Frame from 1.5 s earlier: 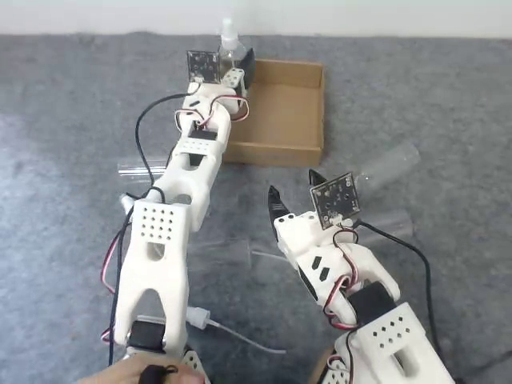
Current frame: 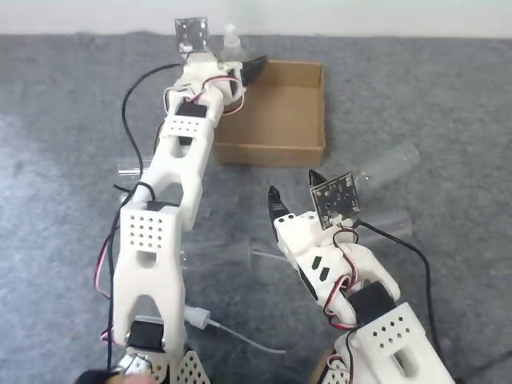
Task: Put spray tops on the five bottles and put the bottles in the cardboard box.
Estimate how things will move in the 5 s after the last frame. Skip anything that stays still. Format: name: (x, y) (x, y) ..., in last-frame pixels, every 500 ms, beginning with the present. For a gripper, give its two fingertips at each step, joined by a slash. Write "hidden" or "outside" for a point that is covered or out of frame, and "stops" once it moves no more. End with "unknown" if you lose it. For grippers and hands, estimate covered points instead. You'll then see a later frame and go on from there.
left gripper: (205, 42)/(267, 56) (195, 45)/(260, 55) (186, 48)/(253, 54) (166, 57)/(227, 60) (135, 73)/(187, 72) (98, 99)/(148, 94) (86, 134)/(134, 122) (74, 170)/(120, 150) (45, 181)/(88, 157) (16, 192)/(57, 165) (4, 196)/(44, 168)
right gripper: (271, 186)/(310, 169) (271, 186)/(310, 169) (271, 186)/(310, 169) (276, 184)/(315, 167) (286, 182)/(325, 167) (295, 190)/(335, 176) (281, 210)/(317, 195) (266, 231)/(300, 214) (237, 274)/(264, 250) (208, 317)/(227, 286) (196, 331)/(212, 298)

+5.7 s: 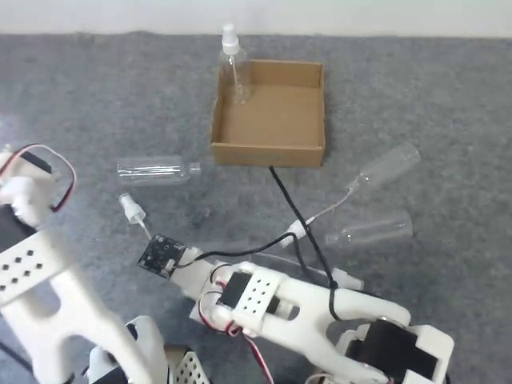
white spray top with tube: hidden hidden hidden hidden hidden hidden hidden (293, 222) (304, 209) (315, 196) (315, 196)
left gripper: (4, 196)/(44, 168) (4, 196)/(44, 168) (4, 196)/(44, 168) (4, 196)/(44, 168) (4, 196)/(44, 168) (5, 194)/(46, 167) (18, 178)/(62, 157) (60, 131)/(107, 124) (100, 126)/(134, 141) (139, 126)/(160, 161) (160, 137)/(171, 172)
right gripper: (195, 324)/(210, 294) (195, 321)/(209, 295) (194, 320)/(205, 300) (193, 319)/(201, 305) (194, 316)/(201, 303) (202, 302)/(211, 289) (233, 257)/(245, 245) (270, 205)/(288, 196) (287, 186)/(309, 181) (301, 172)/(326, 170) (301, 172)/(326, 170)

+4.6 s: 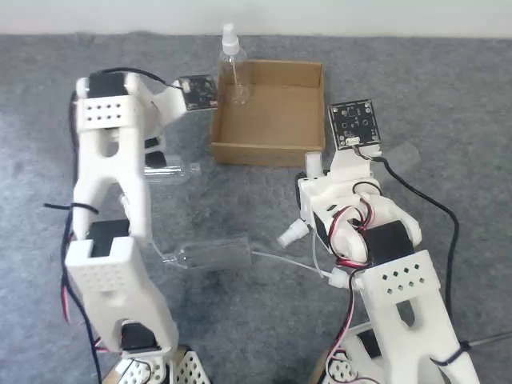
clear plastic bottle: (158, 170) (158, 170) (158, 164) (158, 162) (160, 167) (159, 164) (160, 168) (153, 160) (145, 153) (138, 145) (143, 158)
left gripper: (148, 130)/(165, 165) (164, 140)/(173, 174) (170, 144)/(176, 175) (170, 143)/(177, 176) (186, 150)/(189, 191) (181, 147)/(185, 185) (182, 151)/(186, 190) (174, 139)/(183, 176) (165, 128)/(181, 161) (156, 116)/(178, 146) (155, 129)/(182, 151)

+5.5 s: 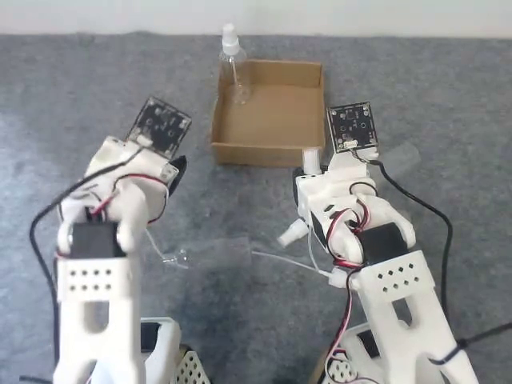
white spray top with tube: (312, 193) (312, 193) (313, 191) (323, 175) (298, 161) (310, 129) (285, 92) (244, 84) (232, 84) (225, 84) (214, 96)
clear plastic bottle: (148, 172) (170, 170) (199, 188) (199, 198) stops
left gripper: (154, 142)/(186, 156) (155, 138)/(201, 146) (189, 155)/(234, 166) (186, 161)/(232, 172) (186, 161)/(233, 171) (186, 162)/(232, 170) (185, 162)/(231, 170) (180, 162)/(226, 168) stops
right gripper: (299, 167)/(323, 165) (299, 167)/(323, 165) (300, 166)/(325, 162) (312, 154)/(338, 151) (286, 145)/(315, 139) (297, 111)/(338, 107) (274, 75)/(320, 72) (230, 68)/(270, 62) (220, 67)/(257, 63) (213, 67)/(250, 63) (200, 78)/(236, 73)

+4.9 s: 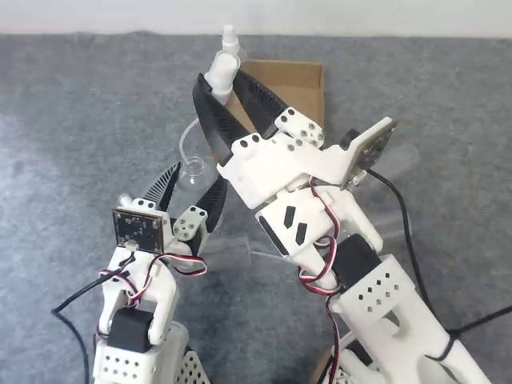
white spray top with tube: (214, 92) (213, 112) (214, 118) (203, 133) (197, 146) (197, 154) (197, 162) (197, 166) (196, 164) (195, 162) (190, 154)
left gripper: (180, 162)/(226, 168) (180, 162)/(226, 168) (180, 162)/(226, 168) (181, 162)/(226, 169) (181, 162)/(227, 170) (182, 164)/(228, 171) (182, 165)/(228, 173) (182, 166)/(229, 174) (182, 164)/(228, 172) (182, 161)/(227, 169) (177, 149)/(224, 158)
right gripper: (200, 74)/(238, 70) (200, 96)/(232, 89) (203, 102)/(234, 95) (187, 120)/(216, 109) (178, 135)/(204, 121) (178, 145)/(204, 130) (179, 156)/(203, 139) (188, 165)/(217, 142) (209, 172)/(255, 134) (258, 186)/(305, 155) (266, 190)/(308, 168)

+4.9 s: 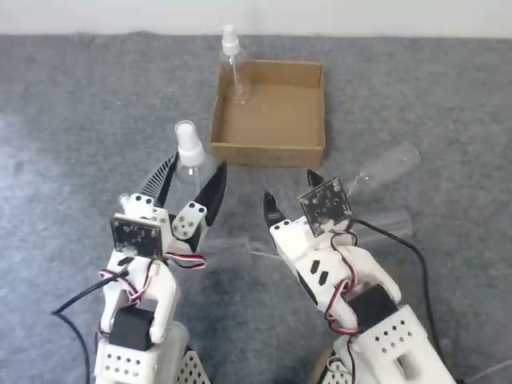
white spray top with tube: (191, 155) (186, 149) (219, 107) (250, 69) (272, 47) (282, 38) (267, 37) (255, 38) (259, 50) (261, 56) (261, 61)
clear plastic bottle: (195, 192) (191, 185) (220, 143) (248, 105) (269, 80) (280, 71) (267, 69) (256, 68) (260, 79) (262, 84) (263, 87)
left gripper: (178, 151)/(225, 160) (172, 142)/(222, 150) (204, 104)/(253, 114) (235, 71)/(280, 81) (257, 53)/(296, 60) (270, 44)/(307, 51) (255, 38)/(292, 46) (242, 35)/(280, 43) (246, 48)/(282, 55) (248, 54)/(283, 60) (249, 59)/(285, 67)
right gripper: (266, 190)/(308, 169) (265, 187)/(307, 166) (311, 168)/(356, 157) (348, 152)/(395, 150) stops

